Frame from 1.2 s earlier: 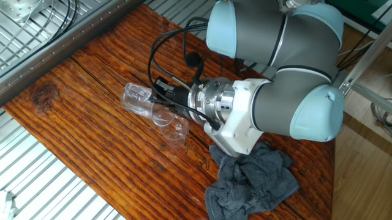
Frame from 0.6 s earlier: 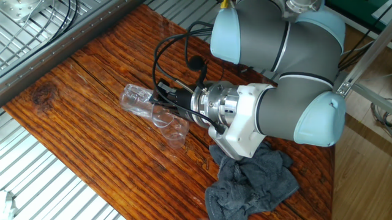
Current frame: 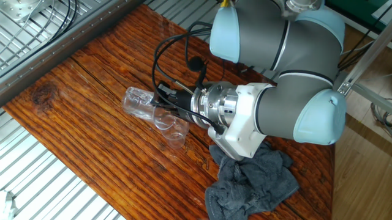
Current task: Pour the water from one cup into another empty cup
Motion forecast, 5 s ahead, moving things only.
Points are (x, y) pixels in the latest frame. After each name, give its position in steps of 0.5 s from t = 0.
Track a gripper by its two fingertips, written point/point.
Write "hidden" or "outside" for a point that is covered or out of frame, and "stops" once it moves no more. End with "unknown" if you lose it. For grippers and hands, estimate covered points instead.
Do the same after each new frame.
clear mug with handle: (148, 108) (148, 109) (145, 111) (137, 110) (137, 108) (140, 104) (143, 99) (149, 97) (156, 95) (161, 93) (158, 95)
gripper: (150, 94)/(150, 94) (149, 95)/(149, 95) (142, 97)/(141, 97) (133, 98)/(132, 98) (131, 95)/(131, 95) (133, 94)/(133, 94) (134, 89)/(133, 89) (141, 90)/(140, 90) (147, 89)/(147, 89) (151, 88)/(151, 88) (152, 89)/(151, 89)

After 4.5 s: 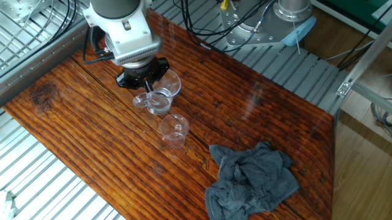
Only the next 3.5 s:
clear mug with handle: (161, 93) (158, 95) (155, 97) stops
gripper: (151, 88)/(150, 88) (152, 88)/(152, 89) (153, 90)/(146, 93) (149, 91)/(138, 97) (149, 94)/(133, 103) (148, 102)/(136, 108) (143, 124)/(143, 124) (145, 135)/(144, 135)

